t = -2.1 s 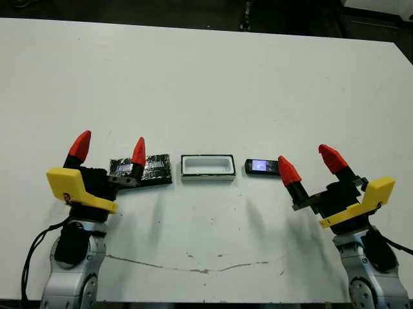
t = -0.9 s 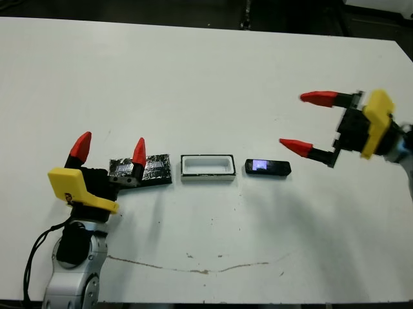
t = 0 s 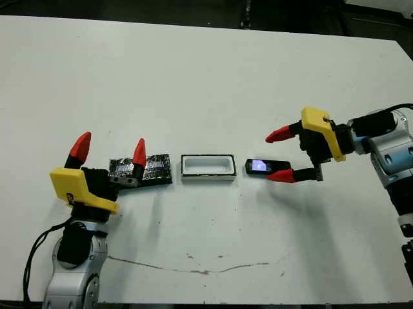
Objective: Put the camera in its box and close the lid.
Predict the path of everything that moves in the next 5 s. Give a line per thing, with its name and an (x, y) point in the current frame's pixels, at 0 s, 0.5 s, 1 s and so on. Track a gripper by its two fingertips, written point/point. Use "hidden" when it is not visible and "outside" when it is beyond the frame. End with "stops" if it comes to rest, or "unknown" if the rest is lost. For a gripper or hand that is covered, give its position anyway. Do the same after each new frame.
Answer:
small black camera: (268, 167) (268, 167) (269, 167) (270, 167) (244, 159) (218, 152) (204, 152) (202, 156) (208, 158) (211, 161) (212, 163)
right gripper: (267, 177)/(266, 140) (259, 182)/(259, 149) (260, 177)/(259, 154) (261, 173)/(260, 159) (235, 166)/(234, 151) (208, 159)/(208, 143) (195, 159)/(195, 143) (192, 164)/(193, 147) (198, 165)/(198, 150) (201, 168)/(202, 152) (206, 170)/(206, 152)

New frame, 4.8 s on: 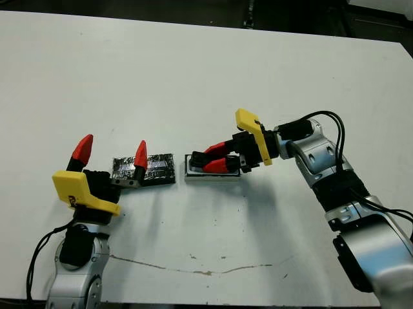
left gripper: (92, 135)/(144, 140) (92, 135)/(144, 141) (93, 135)/(145, 141) (93, 130)/(145, 138) (89, 117)/(142, 132) (92, 108)/(142, 130) (125, 115)/(152, 148) (158, 122)/(163, 166) (158, 136)/(158, 180) (151, 143)/(148, 186) (142, 149)/(139, 186)
right gripper: (203, 169)/(203, 153) (210, 173)/(210, 151) (220, 170)/(220, 139) (239, 161)/(243, 130) (268, 159)/(281, 143) (293, 156)/(310, 153) (299, 156)/(310, 153) (306, 155)/(310, 153) stops

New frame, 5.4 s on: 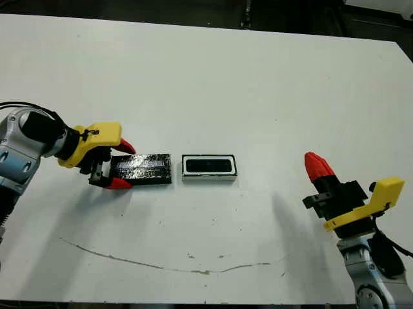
black box lid: (140, 170) (145, 154) (150, 139) (168, 147) (183, 155) (190, 158) (194, 159) (202, 162) (207, 164) (211, 166) (212, 167)
left gripper: (136, 153)/(132, 186) (136, 143)/(138, 173) (137, 133)/(145, 160) (155, 141)/(162, 168) (169, 149)/(177, 175) (177, 151)/(184, 177) (179, 151)/(186, 178) (190, 152)/(195, 179) (203, 152)/(206, 181) (216, 153)/(217, 184) (221, 152)/(221, 187)

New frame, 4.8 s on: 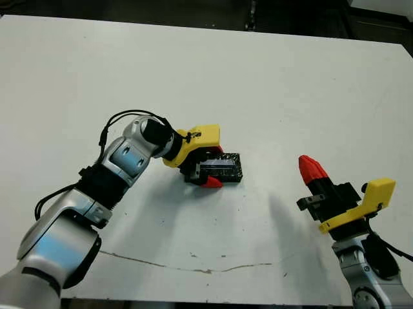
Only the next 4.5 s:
left gripper: (224, 153)/(223, 185) (217, 151)/(218, 190) (191, 146)/(196, 184) (177, 116)/(192, 145) (163, 85)/(188, 107) (181, 108)/(198, 122) (199, 132)/(208, 138) (208, 148)/(212, 149) (182, 142)/(186, 144) (120, 98)/(125, 100)
right gripper: (300, 157)/(304, 155) (300, 157)/(304, 155) (300, 156)/(304, 154) (299, 155)/(303, 154) (299, 155)/(303, 153) (299, 156)/(302, 154) (298, 156)/(302, 154) (298, 156)/(302, 154) (298, 152)/(302, 150) (303, 136)/(307, 134)

